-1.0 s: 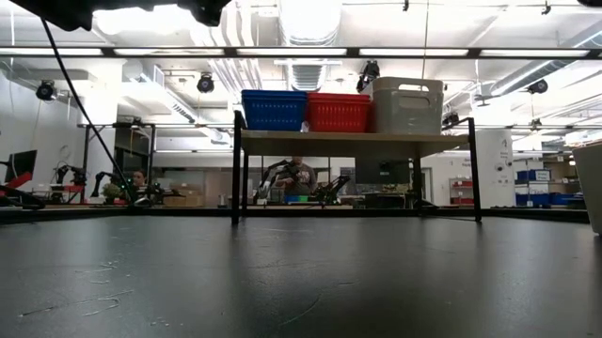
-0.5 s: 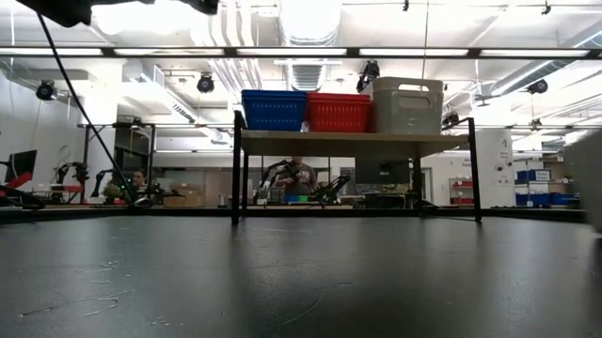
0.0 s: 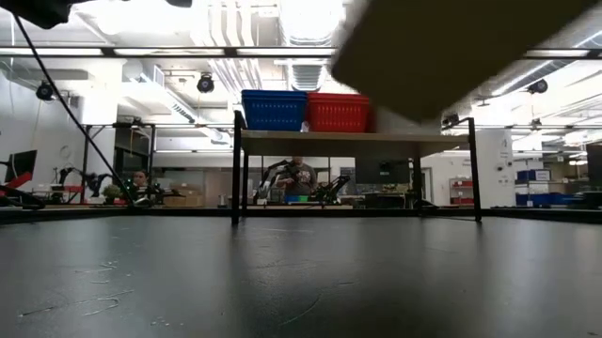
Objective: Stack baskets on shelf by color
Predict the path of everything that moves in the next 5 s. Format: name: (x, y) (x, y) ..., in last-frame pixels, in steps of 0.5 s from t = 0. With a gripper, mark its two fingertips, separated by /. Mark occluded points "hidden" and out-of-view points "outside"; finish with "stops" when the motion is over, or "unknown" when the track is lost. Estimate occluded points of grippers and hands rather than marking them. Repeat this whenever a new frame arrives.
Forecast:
gray plastic basket: (451, 33) (354, 0) (373, 28) (388, 49) (391, 60) (392, 69) (393, 79) (395, 88) (399, 97) stops
left gripper: outside outside outside outside outside outside outside outside outside (200, 13)/(198, 9) (175, 54)/(173, 50)
right gripper: outside outside outside (394, 27)/(396, 25) (394, 38)/(396, 36) (395, 47)/(397, 45) (393, 57)/(396, 55) (392, 67)/(394, 66) (394, 56)/(397, 54) (397, 36)/(400, 36) (384, 69)/(386, 67)

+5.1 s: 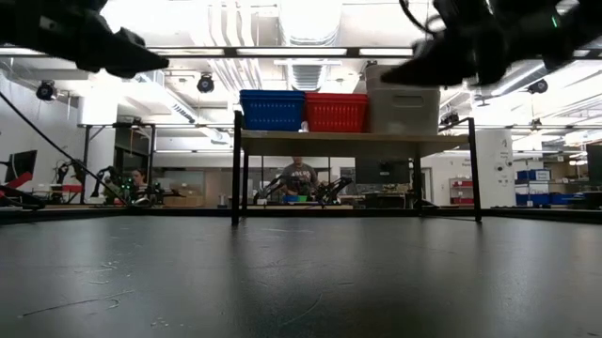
left gripper: (168, 64)/(167, 60) (154, 66)/(152, 63) (147, 72)/(144, 69) (150, 91)/(148, 87) (153, 105)/(150, 101) (153, 113)/(150, 109) (153, 121)/(150, 117) stops
right gripper: (380, 79)/(383, 76) (422, 73)/(425, 70) (466, 52)/(468, 48) (469, 48)/(471, 44) stops

